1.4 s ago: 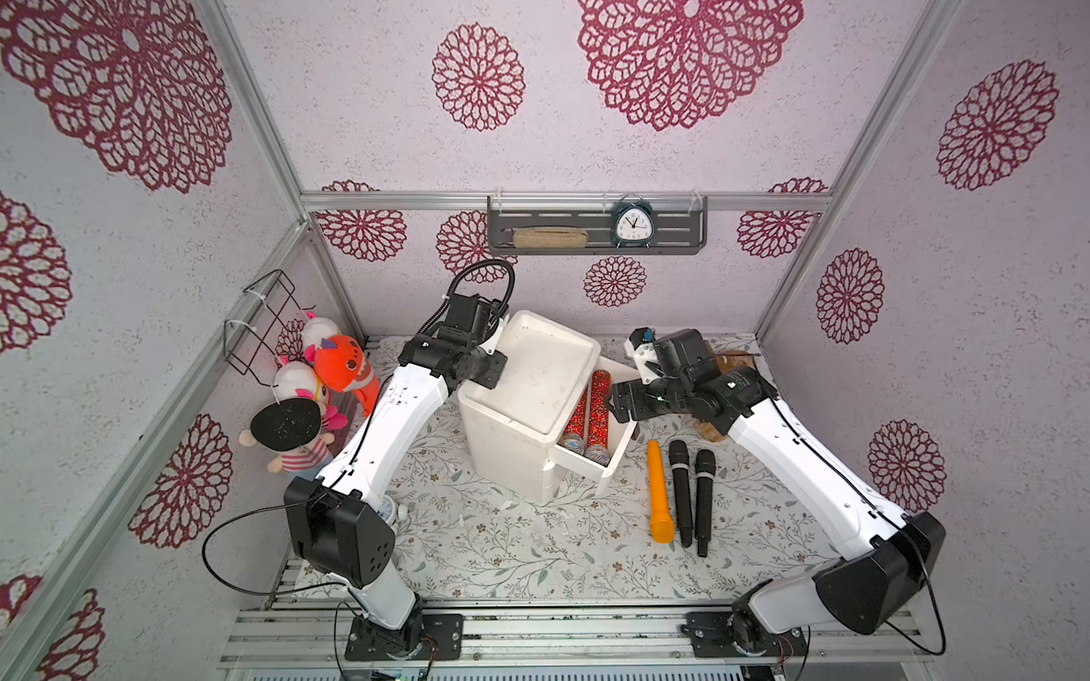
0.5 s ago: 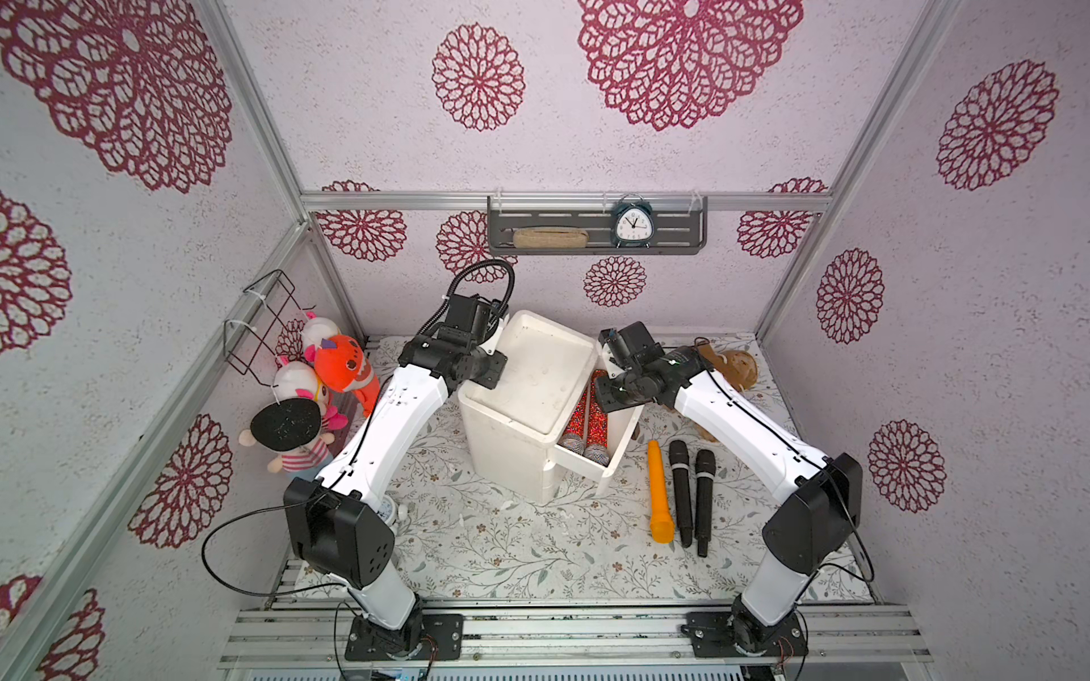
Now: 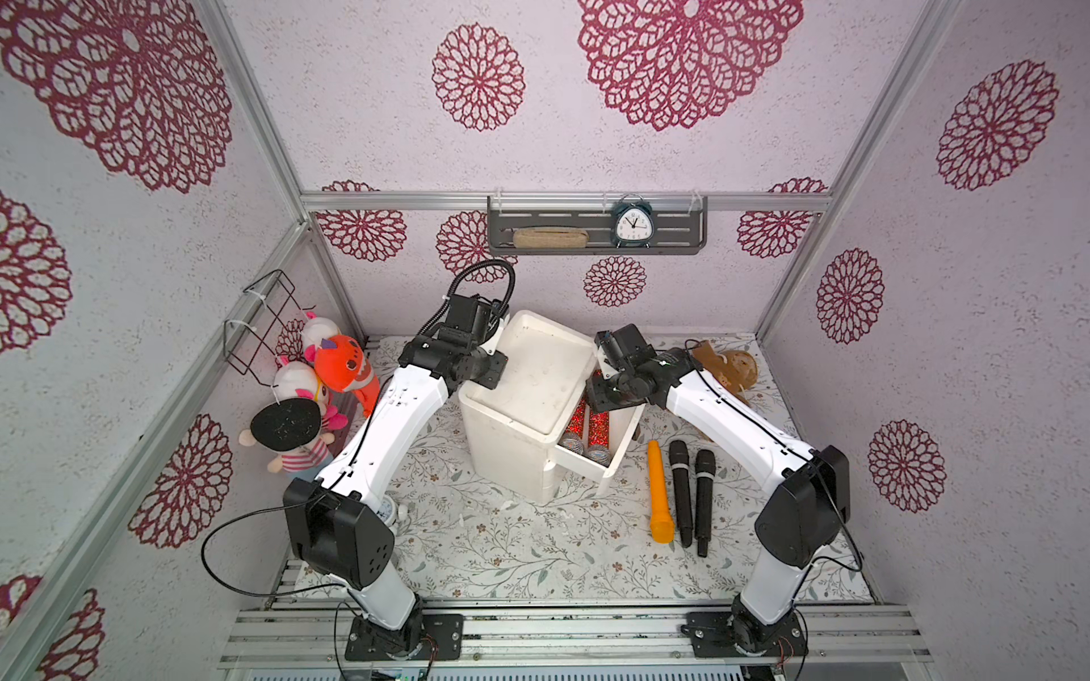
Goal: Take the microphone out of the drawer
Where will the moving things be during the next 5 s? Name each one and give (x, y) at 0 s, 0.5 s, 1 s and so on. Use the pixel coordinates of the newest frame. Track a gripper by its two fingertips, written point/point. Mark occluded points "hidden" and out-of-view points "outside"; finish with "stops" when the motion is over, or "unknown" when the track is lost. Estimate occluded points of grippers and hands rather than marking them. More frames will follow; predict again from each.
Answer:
red glitter microphone: (598, 417) (602, 415) (606, 413) (610, 410) (617, 403) (613, 402) (614, 403) (615, 401) (627, 393) (678, 392) (727, 434)
right gripper: (586, 395)/(599, 412) (592, 392)/(602, 410) (597, 388)/(605, 407) (603, 385)/(608, 405) (617, 378)/(620, 402) (610, 371)/(618, 395) (602, 373)/(612, 396) (599, 373)/(609, 397) (614, 369)/(626, 395) (672, 368)/(679, 395) (724, 409)/(727, 433)

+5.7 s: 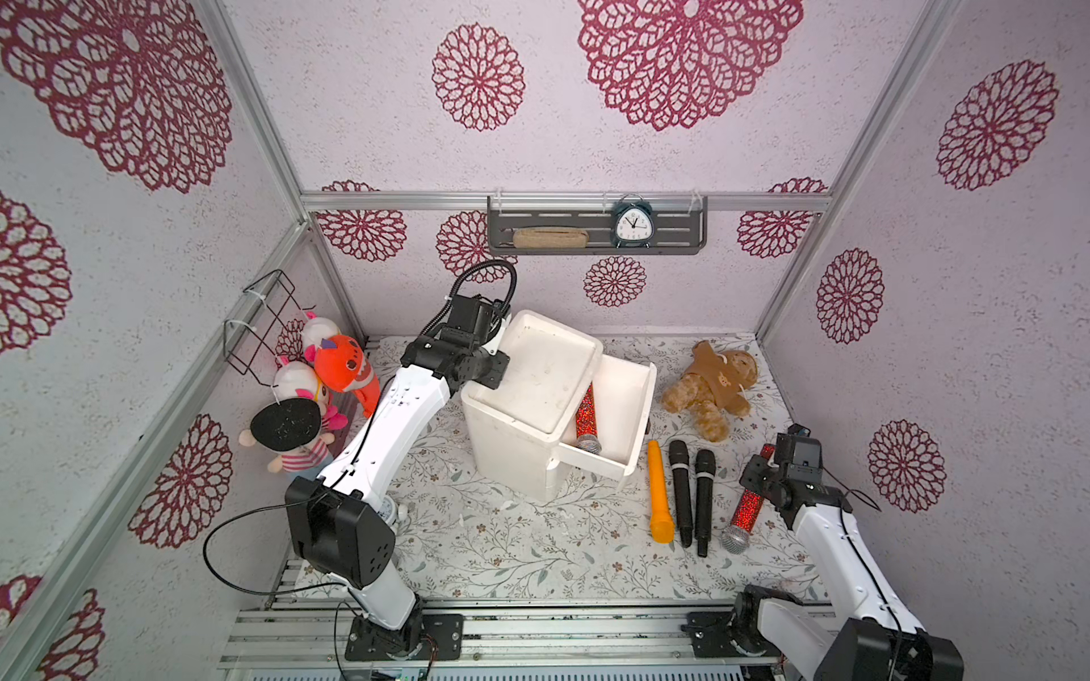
red glitter microphone: (751, 497) (744, 507) (735, 510) stops
right gripper: (746, 466)/(746, 489) (739, 473)/(739, 494) (735, 466)/(731, 490) (737, 441)/(731, 467) (719, 415)/(716, 440) (663, 417)/(666, 441) (607, 419)/(616, 442) (575, 420)/(588, 441) (580, 419)/(594, 439) (586, 418)/(599, 439) (591, 417)/(603, 437)

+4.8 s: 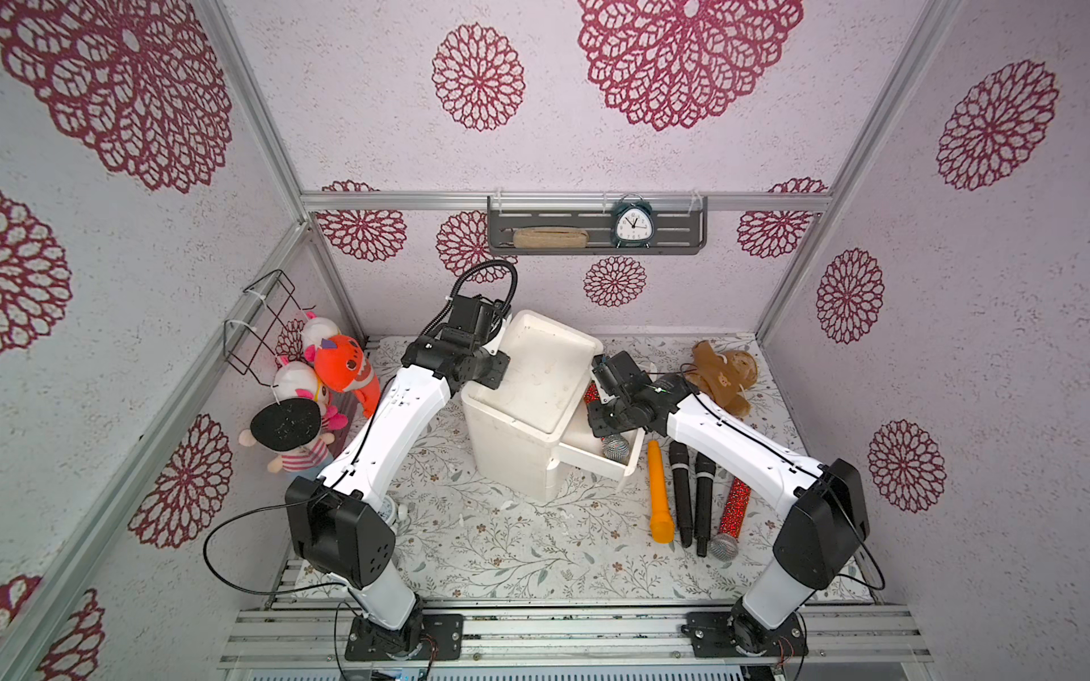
red glitter microphone: (601, 414) (606, 414) (617, 414) (623, 408) (627, 398) (642, 397) (708, 386) (730, 425) (690, 455) (678, 462) (665, 470)
right gripper: (589, 417)/(601, 438) (594, 416)/(605, 436) (606, 414)/(617, 435) (611, 410)/(622, 430) (615, 403)/(628, 417) (630, 400)/(644, 415) (698, 397)/(708, 419) (717, 427)/(722, 447) (683, 458)/(688, 478) (669, 466)/(675, 485) (655, 475)/(662, 492)

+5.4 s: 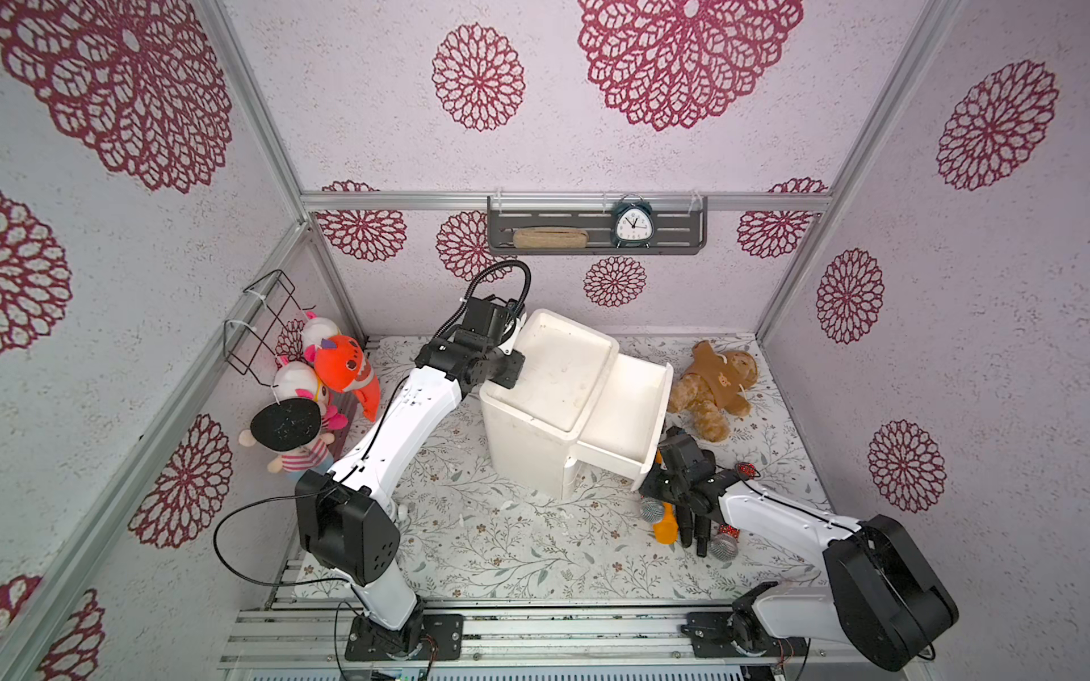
red glitter microphone: (656, 477) (645, 477) (634, 478) stops
white drawer: (620, 415) (618, 415) (615, 415) (614, 415) (614, 415) (613, 415) (613, 415) (603, 412) (572, 401) stops
right gripper: (644, 482)/(652, 497) (637, 479)/(645, 494) (630, 476)/(637, 491) (631, 467)/(637, 485) (635, 457)/(639, 479) (652, 441)/(652, 465) (654, 426)/(652, 449) (640, 412)/(639, 438) (612, 403)/(612, 429) (617, 406)/(618, 431) (639, 416)/(642, 442)

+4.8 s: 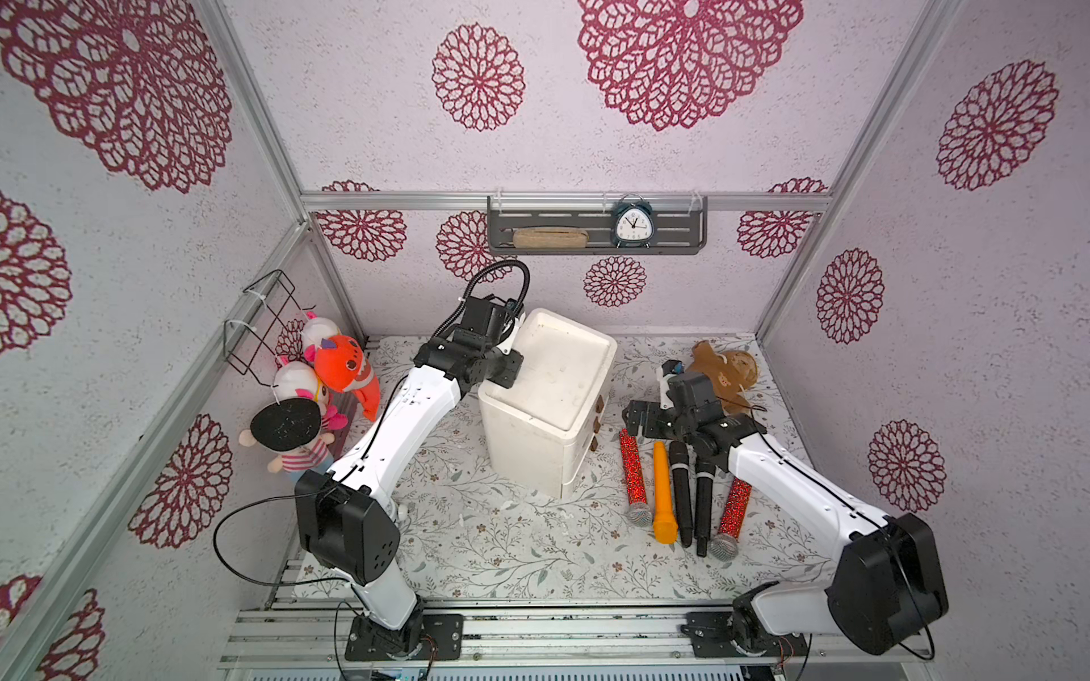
left gripper: (521, 356)/(509, 388) (519, 361)/(506, 393) (508, 356)/(496, 390) (480, 364)/(474, 400) (438, 394)/(440, 429) (422, 416)/(428, 447) stops
right gripper: (625, 409)/(627, 434) (661, 427)/(664, 455) (667, 438)/(672, 463) (676, 446)/(682, 470) (686, 447)/(691, 470) (689, 440)/(691, 465) (691, 432)/(688, 460) stops

